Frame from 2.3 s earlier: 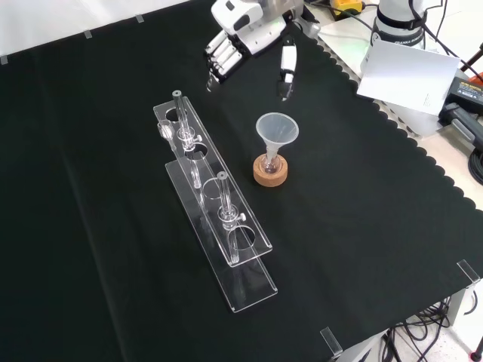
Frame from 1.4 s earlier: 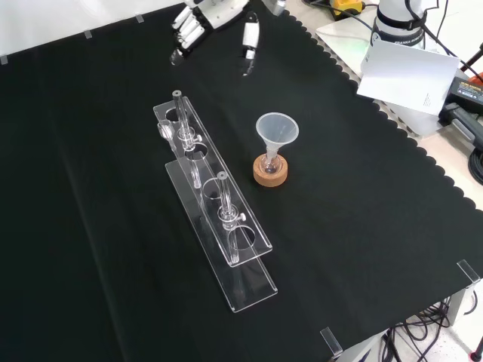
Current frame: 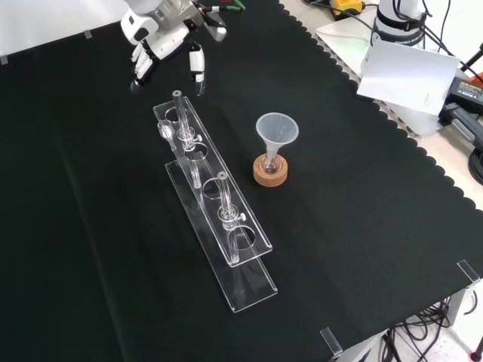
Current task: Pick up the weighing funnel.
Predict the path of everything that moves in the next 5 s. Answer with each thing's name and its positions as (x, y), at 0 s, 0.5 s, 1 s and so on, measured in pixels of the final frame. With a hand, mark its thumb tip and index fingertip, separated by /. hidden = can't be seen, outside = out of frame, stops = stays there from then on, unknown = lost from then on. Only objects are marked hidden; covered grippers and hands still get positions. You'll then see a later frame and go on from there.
white five-fingered robot hand: (199, 93)/(134, 90) (197, 106)/(136, 105) (196, 114)/(137, 116) (192, 120)/(138, 124) (187, 124)/(137, 127) (181, 126)/(137, 130) (174, 127)/(144, 130) (171, 127)/(150, 129) stops

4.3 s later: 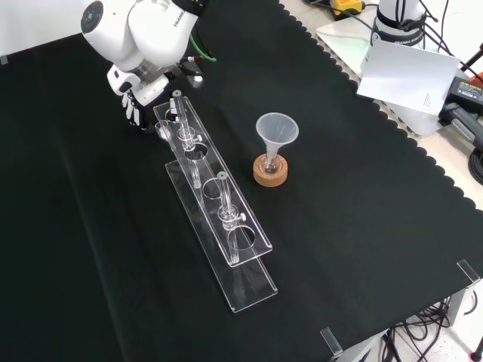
small glass weighing funnel: (165, 134) (163, 136) (162, 138) (160, 138) (157, 139) (156, 139) stops
white five-fingered robot hand: (167, 128)/(149, 130) (167, 129)/(150, 131) (168, 130)/(151, 132) (167, 129)/(148, 132) (166, 129)/(144, 133) (165, 128)/(140, 133) (166, 128)/(136, 130) (166, 128)/(132, 128) (165, 131)/(134, 133) (163, 134)/(141, 136) (162, 134)/(144, 135)

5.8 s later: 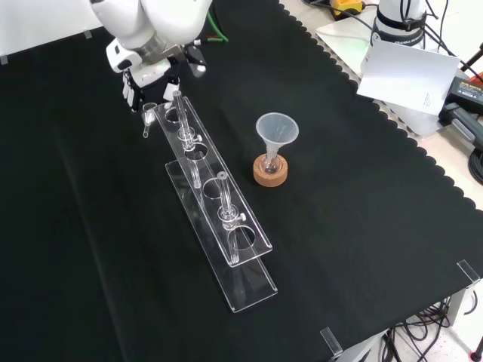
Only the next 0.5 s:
small glass weighing funnel: (149, 118) (157, 98)
white five-fingered robot hand: (158, 112)/(140, 113) (167, 93)/(149, 92)

